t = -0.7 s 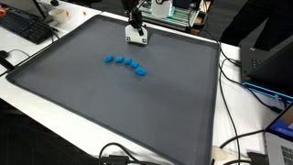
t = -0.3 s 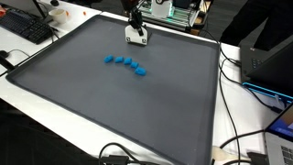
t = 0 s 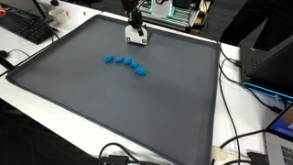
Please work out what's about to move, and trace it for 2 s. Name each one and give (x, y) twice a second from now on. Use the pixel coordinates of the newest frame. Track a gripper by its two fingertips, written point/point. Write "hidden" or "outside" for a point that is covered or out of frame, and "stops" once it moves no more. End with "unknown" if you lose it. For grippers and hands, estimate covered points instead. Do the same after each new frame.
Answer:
gripper: (142, 35)/(142, 36) (143, 32)/(141, 37) (140, 25)/(136, 31) (137, 16)/(136, 22) (131, 4)/(134, 12)

